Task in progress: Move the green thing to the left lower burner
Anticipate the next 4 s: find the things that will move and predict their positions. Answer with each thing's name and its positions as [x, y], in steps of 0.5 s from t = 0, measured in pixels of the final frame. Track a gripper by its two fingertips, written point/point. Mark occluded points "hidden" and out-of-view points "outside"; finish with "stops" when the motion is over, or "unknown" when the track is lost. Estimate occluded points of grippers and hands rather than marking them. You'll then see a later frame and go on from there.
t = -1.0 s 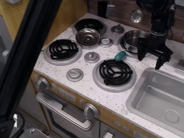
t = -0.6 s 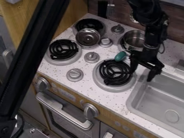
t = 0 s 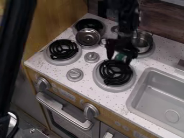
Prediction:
green toy cucumber: [120, 56] [120, 56] [120, 56] [120, 56] [119, 57] [103, 51] [80, 46] [69, 47] [64, 48]
black robot gripper: [110, 59]/[127, 65] [111, 51]/[127, 57] [113, 53]/[130, 58] [112, 59]/[127, 64] [113, 60]/[124, 64] [97, 56]/[107, 58] [74, 51]/[85, 53] [63, 51]/[75, 53] [57, 52]/[71, 53]

